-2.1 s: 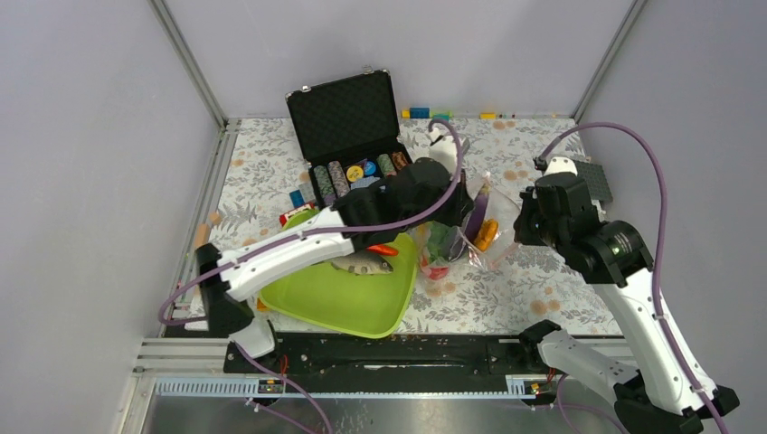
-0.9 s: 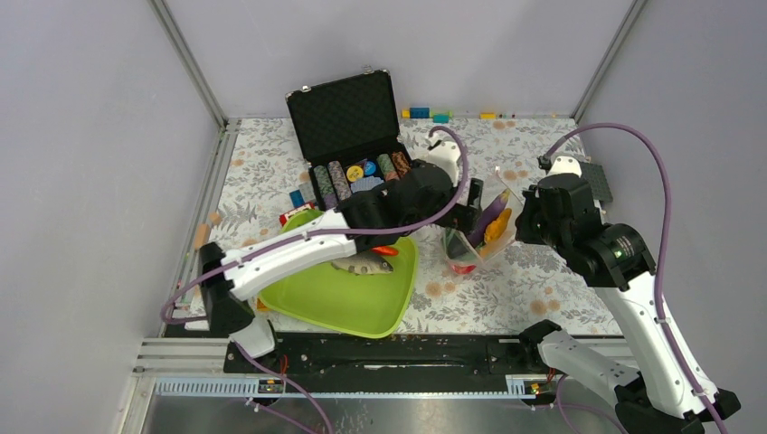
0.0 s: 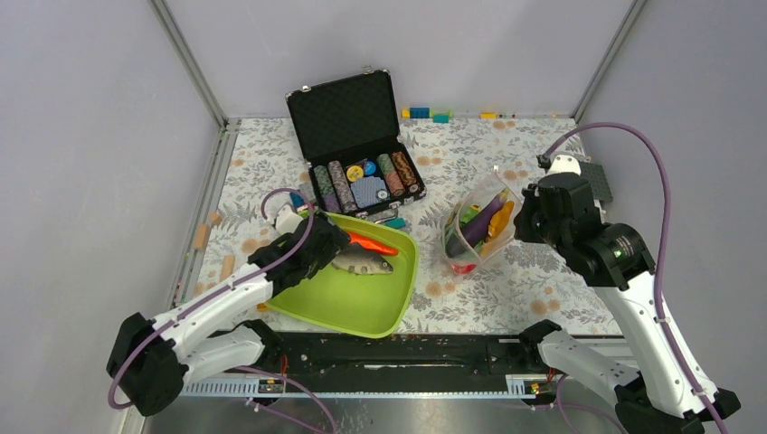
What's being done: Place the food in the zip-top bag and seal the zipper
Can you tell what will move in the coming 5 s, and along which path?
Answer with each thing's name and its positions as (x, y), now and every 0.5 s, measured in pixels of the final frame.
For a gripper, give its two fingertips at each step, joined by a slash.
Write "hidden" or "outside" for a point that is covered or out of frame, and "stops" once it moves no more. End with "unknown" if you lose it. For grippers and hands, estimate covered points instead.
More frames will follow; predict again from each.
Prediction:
clear zip-top bag: (482, 224) (482, 224) (481, 224) (481, 224) (474, 231) (478, 249) (480, 267) (468, 274) stops
grey toy fish: (356, 263) (356, 263) (359, 262) (358, 263) (366, 232) (396, 205) (444, 229) (464, 270) (459, 278) (456, 284) (459, 289)
purple toy eggplant: (478, 225) (478, 225) (477, 225) (477, 225) (470, 231) (475, 251) (478, 276) (468, 289) (465, 287) (464, 279) (464, 273)
yellow-orange toy food piece: (501, 219) (501, 219) (500, 218) (500, 218) (492, 223) (487, 232) (485, 247) (469, 243) stops
green toy vegetable: (459, 230) (459, 230) (458, 230) (458, 230) (456, 236) (462, 256) (463, 276) (452, 288) (449, 289) (449, 287) hidden
red toy food piece: (463, 266) (463, 266) (463, 266) (463, 266) (468, 274) (493, 282) (505, 289) (493, 294) stops
robot's left gripper: (323, 258)/(346, 235) (328, 271)/(342, 250) (337, 264)/(347, 246) (342, 256)/(343, 255) (346, 224)/(347, 222) (380, 172)/(382, 173) (450, 212)/(451, 216) (470, 258)/(470, 262) (465, 262)/(464, 266) (465, 252)/(458, 272) (450, 219)/(454, 264)
robot's right gripper: (517, 219)/(517, 219) (517, 219)/(517, 219) (516, 218)/(516, 218) (516, 218)/(516, 218) (502, 221)/(502, 221) (502, 223)/(502, 223) (487, 230)/(487, 230) (479, 234)/(479, 234) stops

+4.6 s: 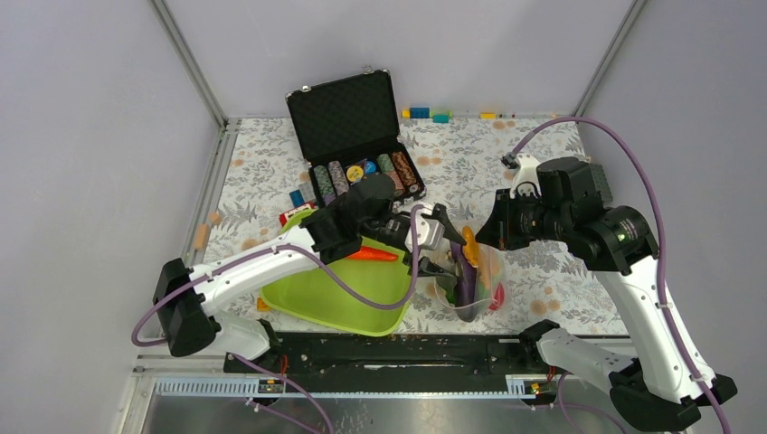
clear zip-top bag: (465, 273) (468, 270) (473, 267) (476, 268) (475, 267) (463, 253) (459, 248) stops
grey toy fish: (455, 285) (460, 290) (459, 285) (457, 282) (455, 278) (451, 264) (452, 262) (454, 262) (452, 258) stops
purple toy eggplant: (464, 277) (465, 272) (467, 266) (470, 268) (469, 265) (460, 246) (459, 239) stops
green toy vegetable: (449, 287) hidden hidden (484, 284) (482, 283) (445, 272) (434, 267) stops
robot's left gripper: (466, 245)/(457, 276) (436, 210)/(452, 247) (419, 240)/(457, 255) (432, 250)/(449, 255) (444, 249)/(445, 249) (444, 221)/(445, 222) stops
robot's right gripper: (477, 237)/(477, 237) (478, 236)/(478, 236) (482, 232)/(482, 232) (488, 237)/(488, 237) (487, 237)/(487, 237) (486, 224)/(505, 217) (463, 256)/(478, 246) (465, 260)/(465, 260) (460, 222)/(460, 222) (454, 217)/(470, 216) (480, 225)/(504, 222)

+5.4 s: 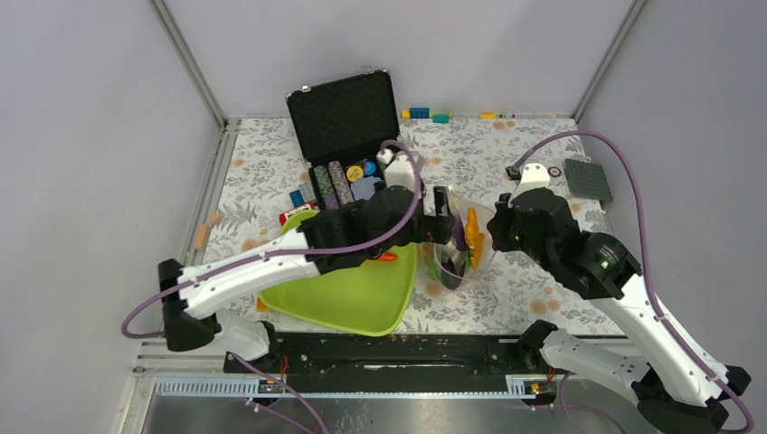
clear zip-top bag: (459, 243) (453, 237) (453, 237) (453, 237) (454, 238) (455, 239) (455, 240) (455, 240) (464, 261) (467, 271) (464, 271)
grey toy fish: (447, 254) (445, 246) (444, 246) (443, 246) (444, 246) (444, 248) (445, 248) (445, 248) (453, 272) (455, 286) (452, 289)
orange toy carrot with green leaves: (350, 249) (350, 249) (350, 249) (350, 249) (351, 249) (353, 247) (349, 248) (360, 192) (445, 215) (491, 235) (485, 244)
purple toy eggplant: (457, 239) (453, 236) (453, 238) (453, 240) (453, 241) (455, 243) (455, 243) (455, 243) (464, 267) (469, 281) (467, 284)
yellow-orange toy food piece: (473, 236) (471, 233) (471, 233) (471, 233) (471, 233) (470, 233) (470, 233) (470, 233) (471, 246) (468, 254) (466, 257)
green toy vegetable: (433, 263) (429, 253) (429, 253) (429, 253) (429, 254) (430, 256) (430, 257) (430, 257) (463, 272) (479, 279) (479, 281)
robot's left gripper: (414, 214)/(453, 219) (319, 247)/(348, 227) (328, 261)/(343, 233) (335, 259)/(345, 235) (353, 263)/(367, 238) (361, 259)/(371, 241) (360, 257)/(364, 251) (372, 221)/(379, 219) (456, 229)/(459, 241) (479, 245)/(480, 258) (458, 254)/(459, 266)
robot's right gripper: (489, 224)/(489, 224) (486, 223)/(486, 223) (487, 223)/(487, 223) (487, 223)/(487, 223) (489, 221)/(489, 221) (491, 222)/(491, 222) (493, 221)/(493, 221) (493, 222)/(493, 222) (488, 229)/(488, 229) (473, 234)/(473, 234) (472, 237)/(472, 237)

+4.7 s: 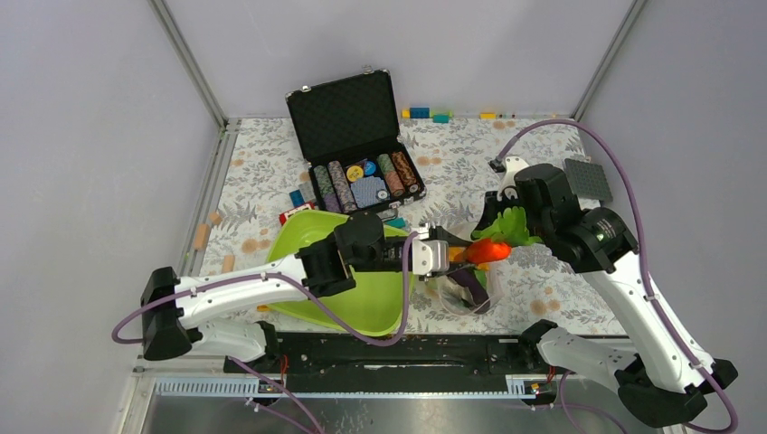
clear zip-top bag: (466, 271) (463, 271) (466, 271) (460, 270) (462, 270) (460, 267) (453, 260) (451, 258) stops
grey toy fish: (454, 288) (449, 290) (448, 289) (444, 289) (443, 286) (442, 278) (442, 268) stops
orange toy carrot with green leaves: (494, 242) (476, 246) (470, 262) (469, 283) (468, 284) (468, 279) (467, 265) (466, 259) (465, 253) stops
purple toy eggplant: (469, 283) (465, 285) (457, 288) (457, 292) (454, 290) (454, 281) (453, 269) (452, 266) (452, 266) (453, 272) (453, 274)
green toy vegetable: (479, 279) (478, 282) (478, 288) hidden hidden hidden (435, 285) (436, 285) (437, 285) (434, 280) (432, 276)
red toy food piece: hidden hidden (495, 293) (493, 295) (495, 292) hidden (453, 302) stops
robot's left gripper: (477, 248)/(478, 260) (456, 251)/(457, 263) (446, 245)/(452, 272) (422, 233)/(439, 275) (426, 260)/(435, 267) (435, 259)/(435, 259) (433, 231)/(434, 231) stops
robot's right gripper: (473, 235)/(473, 235) (473, 237)/(473, 237) (472, 238)/(472, 238) (472, 238)/(472, 238) (471, 239)/(471, 239) (466, 251)/(483, 243) (494, 281)/(511, 270) (499, 295)/(511, 284) (484, 263)/(484, 263) (471, 241)/(471, 241) (496, 248)/(496, 248)

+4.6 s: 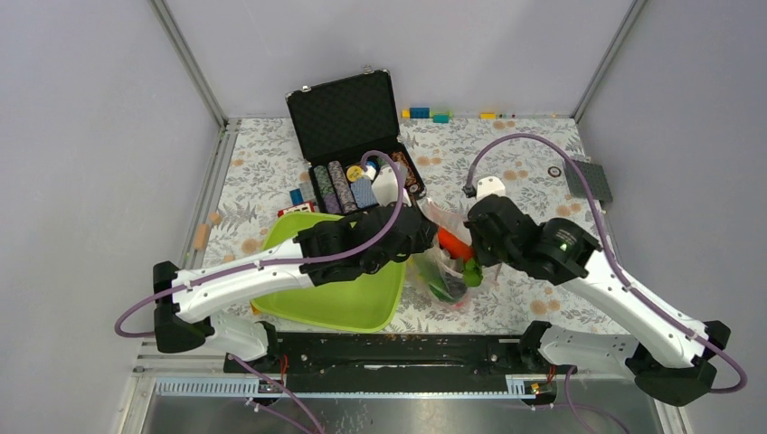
clear zip-top bag: (448, 255) (449, 255) (450, 255) (447, 254) (446, 250) (447, 249) (448, 249) (448, 249) (445, 242) (468, 240) (464, 244)
grey toy fish: (447, 270) (446, 266) (446, 263) (444, 262) (445, 261) (446, 263) (446, 264) (446, 263) (442, 260) (468, 265) (461, 269)
orange toy carrot with green leaves: (458, 252) (459, 252) (461, 252) (458, 247) (457, 243) (459, 246) (463, 249) (463, 249) (459, 244) (474, 239) (464, 237)
purple toy eggplant: (453, 275) (452, 273) (452, 272) (450, 271) (449, 268) (449, 268) (448, 269) (448, 268) (444, 263) (471, 258) (463, 257)
red toy food piece: (457, 299) (455, 297) (454, 296) (450, 295) hidden hidden hidden hidden hidden hidden (479, 258)
lime green tray: (331, 272) (331, 272) (331, 272) (331, 272) (323, 272) (317, 273) stops
robot's left gripper: (435, 226)/(436, 226) (431, 226)/(431, 226) (430, 223)/(431, 223) (431, 222)/(432, 222) (433, 225)/(434, 225) (438, 227)/(438, 227) (437, 225)/(437, 225) (437, 225)/(437, 225) (431, 227)/(450, 230) (353, 201)/(384, 221) (386, 222)/(404, 255)
robot's right gripper: (477, 246)/(477, 246) (489, 248)/(494, 247) (471, 253)/(493, 242) (469, 271)/(484, 260) (478, 258)/(479, 258) (456, 253)/(470, 250) (472, 242)/(497, 233) (479, 235)/(502, 228) (480, 228)/(480, 228) (478, 204)/(478, 204) (469, 202)/(469, 202)

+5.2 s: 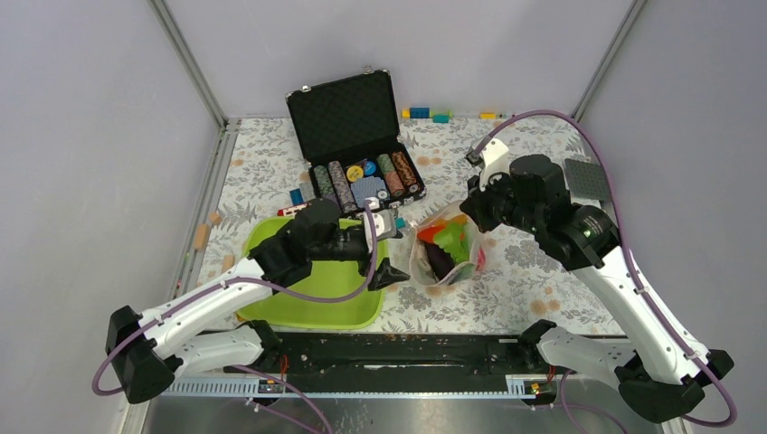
clear zip-top bag: (446, 247) (452, 260) (444, 261) (448, 263) (447, 265) (442, 270) stops
grey toy fish: (439, 269) (454, 286) (443, 286) (451, 287) (444, 289) (440, 294) (440, 294) (440, 294) (443, 289) stops
orange toy carrot with green leaves: (445, 236) (458, 257) (444, 259) (451, 264) (450, 259) (445, 254) (446, 257) (440, 258) stops
purple toy eggplant: (439, 258) (461, 280) (446, 283) (459, 283) (457, 278) (453, 277) stops
yellow-orange toy food piece: (448, 223) (436, 245) (437, 243) (436, 246) (425, 267) (409, 303) (409, 305) (409, 305) (410, 307) stops
robot's left gripper: (403, 236)/(410, 275) (418, 236)/(420, 277) (424, 251)/(426, 277) (424, 260)/(425, 263) (414, 255)/(415, 258) (420, 255)/(421, 258) stops
robot's right gripper: (462, 205)/(462, 205) (450, 215)/(450, 215) (445, 221)/(445, 221) (447, 223)/(448, 222) (478, 238)/(493, 231) (489, 236)/(510, 228) (479, 234)/(495, 225) (455, 245)/(462, 241) (464, 261)/(471, 258) (461, 254)/(474, 246) (447, 234)/(461, 227)

